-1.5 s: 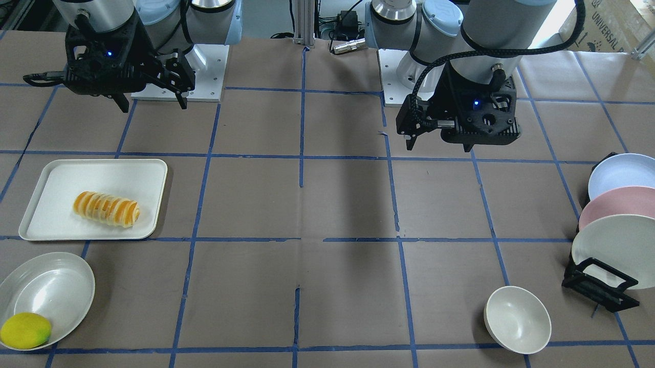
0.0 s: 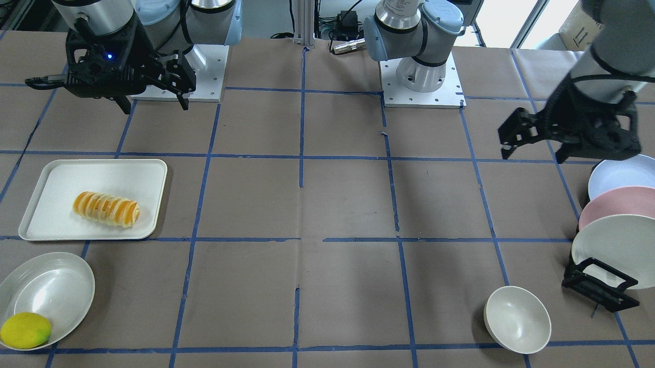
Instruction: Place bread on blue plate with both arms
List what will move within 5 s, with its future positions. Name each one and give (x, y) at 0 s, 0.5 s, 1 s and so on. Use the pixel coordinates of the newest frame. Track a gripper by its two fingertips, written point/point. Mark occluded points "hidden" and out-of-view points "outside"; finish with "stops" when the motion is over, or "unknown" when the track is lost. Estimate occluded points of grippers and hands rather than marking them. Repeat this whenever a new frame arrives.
striped bread roll: (106, 209) (106, 209) (106, 209) (106, 209) (106, 210) (106, 212) (105, 213) (105, 213) (105, 213) (99, 212) (91, 210)
blue plate: (626, 184) (626, 184) (626, 184) (626, 184) (626, 184) (626, 184) (628, 182) (631, 178) (634, 173) (600, 166) (553, 158)
robot's left gripper: (556, 159)/(507, 156) outside/(613, 143) outside outside outside outside outside outside outside outside outside/(653, 123)
robot's right gripper: (186, 106)/(133, 110) (156, 115)/(105, 129) (119, 150)/(81, 175) (115, 186)/(80, 210) (122, 202)/(90, 225) (106, 201)/(97, 206) (106, 186)/(103, 188) (112, 201)/(81, 217) (120, 200)/(83, 220) (133, 197)/(101, 217) (111, 202)/(94, 211)

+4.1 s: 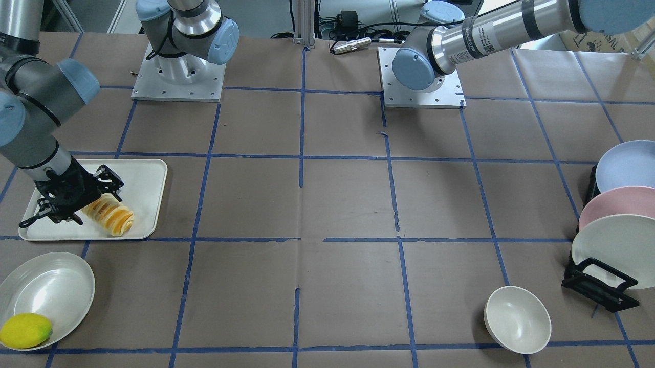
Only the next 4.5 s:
striped bread roll: (105, 213) (97, 211) (89, 210) (91, 201) (110, 178) (169, 140) (224, 162) (271, 218) (293, 243) (293, 243)
blue plate: (635, 172) (588, 164) (541, 156) (485, 160) (411, 187) (337, 217) (312, 229) stops
robot's left gripper: outside outside (629, 128)/(627, 127) (510, 173)/(507, 172) (401, 211)/(398, 210) (352, 228)/(349, 228) (343, 234)/(332, 234) (373, 227)/(336, 228) (435, 191)/(393, 191) (465, 156)/(417, 156)
robot's right gripper: (125, 197)/(90, 218) (132, 198)/(101, 217) (101, 202)/(88, 209) (86, 195)/(82, 196) (132, 138)/(128, 140) (192, 116)/(188, 118) (254, 168)/(251, 169) (278, 221)/(267, 226) (292, 220)/(252, 234) (223, 208)/(178, 226)

